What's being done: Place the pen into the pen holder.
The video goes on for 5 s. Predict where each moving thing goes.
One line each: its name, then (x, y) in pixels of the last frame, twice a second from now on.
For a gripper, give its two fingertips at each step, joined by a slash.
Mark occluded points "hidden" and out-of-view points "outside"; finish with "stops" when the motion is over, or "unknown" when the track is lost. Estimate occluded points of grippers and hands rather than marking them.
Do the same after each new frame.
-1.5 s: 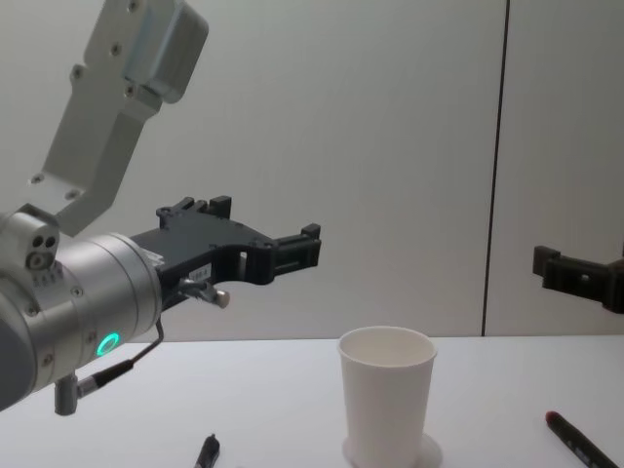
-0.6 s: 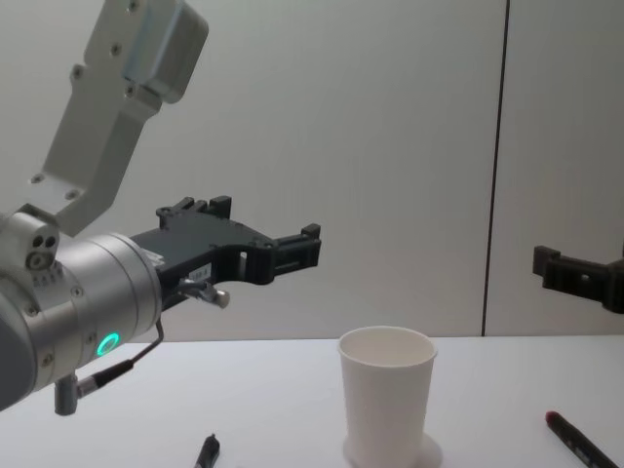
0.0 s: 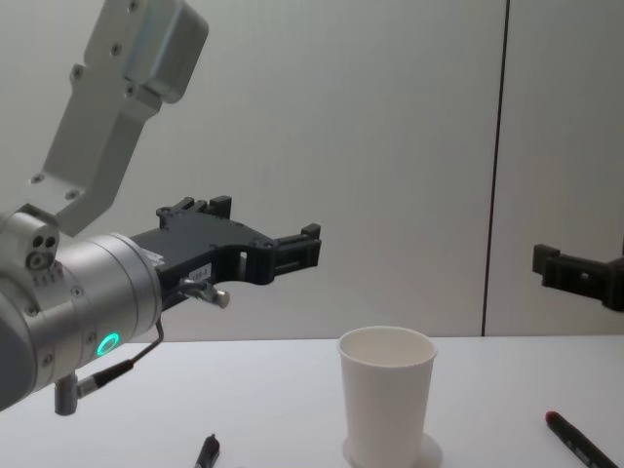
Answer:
black marker with red ends: (593, 456) (593, 456) (593, 456) (593, 456) (593, 456) (593, 456) (593, 456) (592, 456) (591, 456) (581, 461) (574, 462)
right gripper: (540, 255)/(622, 250) (540, 277)/(622, 271) (541, 299)/(622, 293) (543, 325)/(622, 318) (550, 362)/(622, 355) (544, 394)/(622, 385) (539, 419)/(619, 409) (541, 433)/(616, 423) (542, 447)/(612, 436) (543, 448)/(597, 440) (545, 447)/(576, 441)

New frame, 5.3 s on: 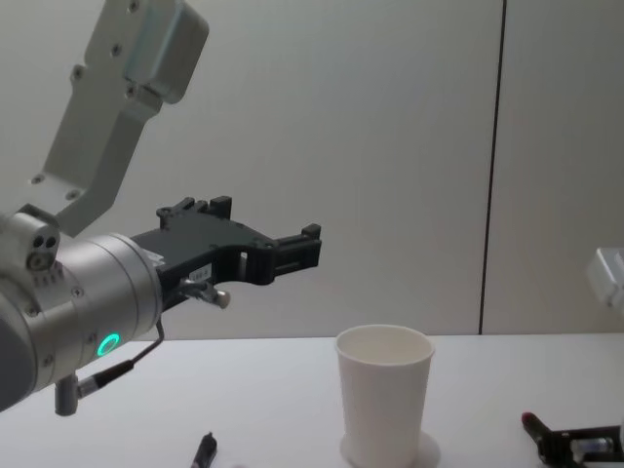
black marker with red ends: (569, 462) (565, 412) (553, 347) (526, 276) (482, 204) (426, 182) (398, 204) (388, 239) (393, 328) (397, 390) (378, 389)
right gripper: (546, 446)/(564, 442) (538, 393)/(555, 388) (527, 326)/(546, 320) (502, 250)/(521, 244) (457, 178)/(478, 170) (404, 156)/(425, 147) (376, 178)/(396, 170) (366, 215)/(386, 205) (354, 227)/(385, 215) (341, 230)/(391, 214) (353, 215)/(414, 198)

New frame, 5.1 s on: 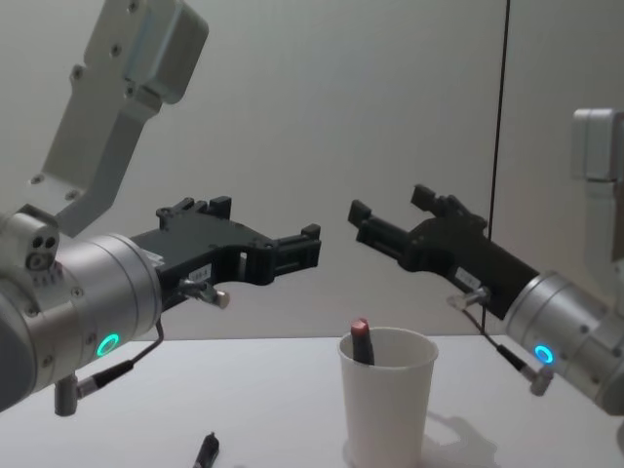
black marker with red ends: (373, 389) (389, 393) (390, 394) (384, 393) stops
left gripper: (222, 205)/(312, 234) (222, 205)/(312, 234) (222, 205)/(312, 234) (222, 205)/(312, 234) (222, 205)/(312, 234) (216, 224)/(306, 250) (206, 257)/(295, 278) (188, 302)/(277, 318) (171, 362)/(259, 376) (157, 407)/(243, 420) (146, 431)/(230, 440)
right gripper: (357, 211)/(419, 195) (413, 183)/(482, 176) (489, 188)/(565, 188) (553, 199)/(614, 203) (592, 210)/(622, 215) (606, 214)/(622, 219) (611, 216)/(622, 221) stops

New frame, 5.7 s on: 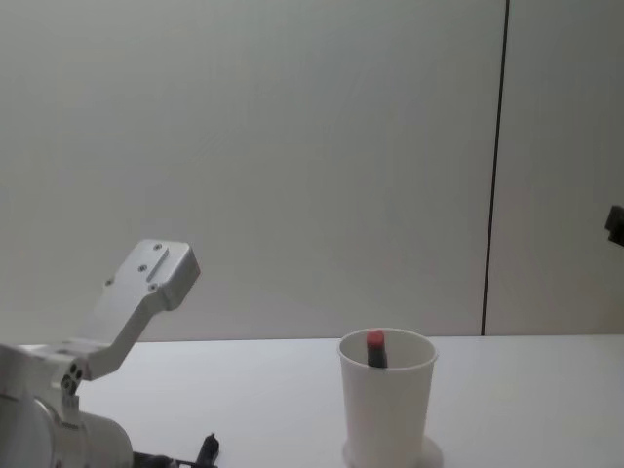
black and clear ballpoint pen: (202, 465) (202, 465) (204, 465) (204, 464) (199, 436) (202, 372) (214, 304) (257, 226) (301, 148) (357, 89) (384, 64)
left gripper: (132, 464)/(211, 466) (138, 466)/(212, 466) (156, 466)/(204, 466) (176, 466)/(191, 466) (176, 443)/(191, 444) (182, 382)/(197, 385) (194, 317)/(211, 322) (235, 242)/(253, 247) (276, 166)/(294, 173) (327, 114)/(347, 125) (353, 88)/(373, 100)
right gripper: (613, 216)/(622, 221) (613, 216)/(622, 221) (613, 216)/(622, 221) (613, 216)/(622, 221) (613, 216)/(622, 221) (613, 216)/(622, 221) (613, 216)/(622, 221) (613, 216)/(622, 221) (613, 216)/(622, 221) (611, 215)/(622, 220) (595, 202)/(622, 209)

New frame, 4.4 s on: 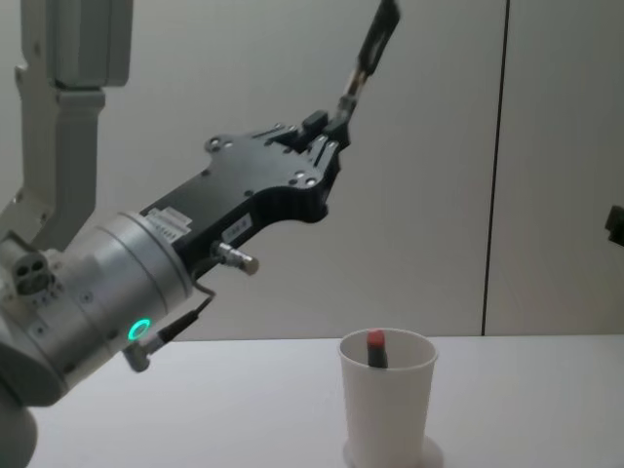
black and clear ballpoint pen: (351, 95) (382, 66) (391, 57) stops
left gripper: (321, 120)/(341, 131) (351, 90)/(371, 101) (361, 81)/(381, 94) (362, 79)/(383, 91) (364, 78)/(384, 90) (365, 77)/(385, 90) (365, 77)/(385, 90) (365, 77)/(385, 90) (365, 77)/(385, 90) (363, 76)/(387, 89) (360, 75)/(393, 88)
right gripper: (613, 216)/(622, 221) (604, 211)/(622, 216) (563, 169)/(622, 181) (513, 103)/(579, 126) (466, 37)/(532, 71) (453, 0)/(516, 27) (480, 0)/(544, 0) (464, 0)/(526, 0) (420, 0)/(472, 0) (408, 0)/(450, 0) (411, 0)/(438, 0)

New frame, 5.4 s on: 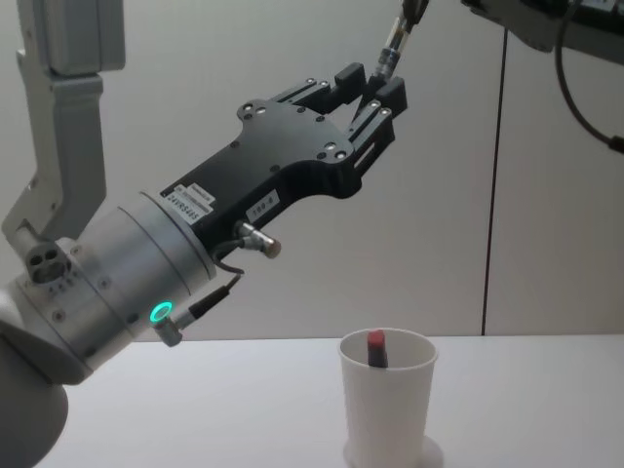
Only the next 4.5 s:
black and clear ballpoint pen: (391, 52) (394, 50) (417, 58) (454, 82) (482, 123) (480, 168) (462, 199) (436, 261) (406, 349) (388, 402)
left gripper: (357, 73)/(398, 88) (339, 68)/(417, 97) (331, 66)/(424, 100) stops
right gripper: (412, 0)/(429, 0) (417, 0)/(433, 0) (440, 0)/(457, 0) (477, 13)/(494, 11) (499, 59)/(516, 55) (490, 111)/(508, 105) (471, 145)/(489, 138) (444, 178)/(471, 171) (412, 214)/(455, 206) (390, 238)/(448, 229)

